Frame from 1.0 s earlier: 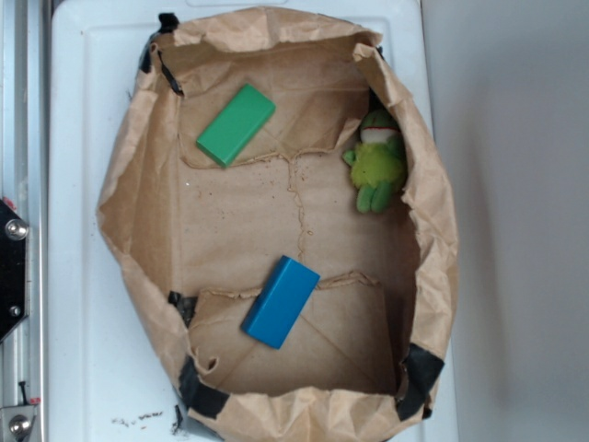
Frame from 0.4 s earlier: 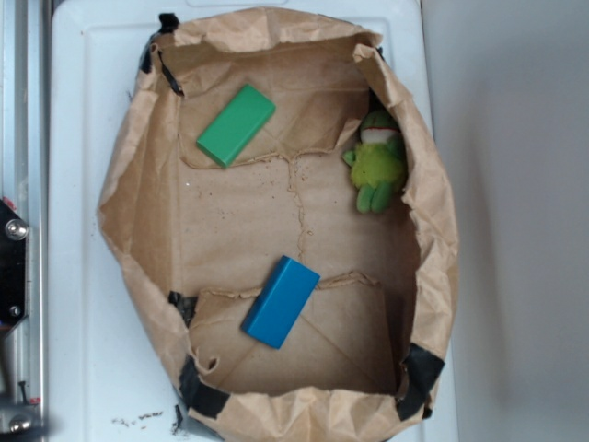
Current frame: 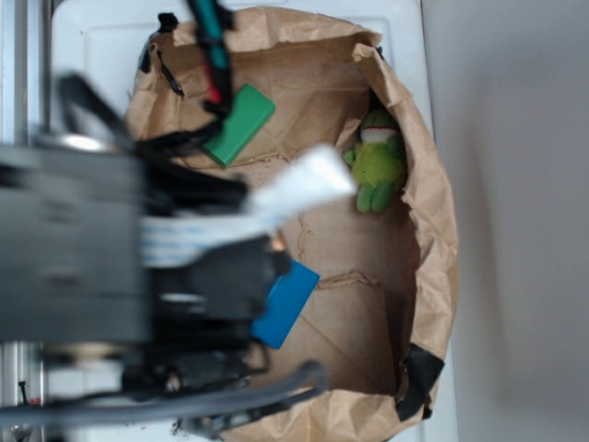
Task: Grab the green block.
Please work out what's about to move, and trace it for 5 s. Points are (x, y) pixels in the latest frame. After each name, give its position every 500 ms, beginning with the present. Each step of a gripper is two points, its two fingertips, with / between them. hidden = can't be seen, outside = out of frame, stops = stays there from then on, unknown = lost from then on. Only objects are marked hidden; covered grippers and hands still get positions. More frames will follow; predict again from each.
robot's right gripper: (203, 220)/(227, 341) (289, 161)/(331, 249) (296, 123)/(337, 204) (287, 109)/(325, 190) (288, 107)/(326, 189) (250, 57)/(295, 132) (231, 20)/(279, 98) (254, 39)/(311, 102) (277, 49)/(344, 100) (278, 48)/(340, 100) (251, 49)/(306, 109)

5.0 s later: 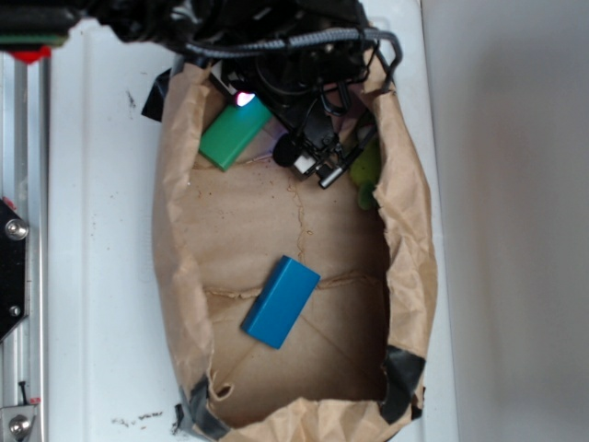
green block: (235, 128) (235, 128) (235, 128) (235, 129) (235, 130) (236, 132) (237, 136) (237, 140) (244, 147) (252, 156) (260, 164)
robot's right gripper: (251, 49)/(306, 109) (242, 50)/(293, 114) (219, 53)/(268, 118) (207, 61)/(254, 127) (217, 69)/(265, 133) (236, 83)/(275, 135) (236, 87)/(272, 132) (240, 85)/(277, 131) (245, 105)/(269, 164) (269, 129)/(280, 201) (294, 137)/(298, 218)

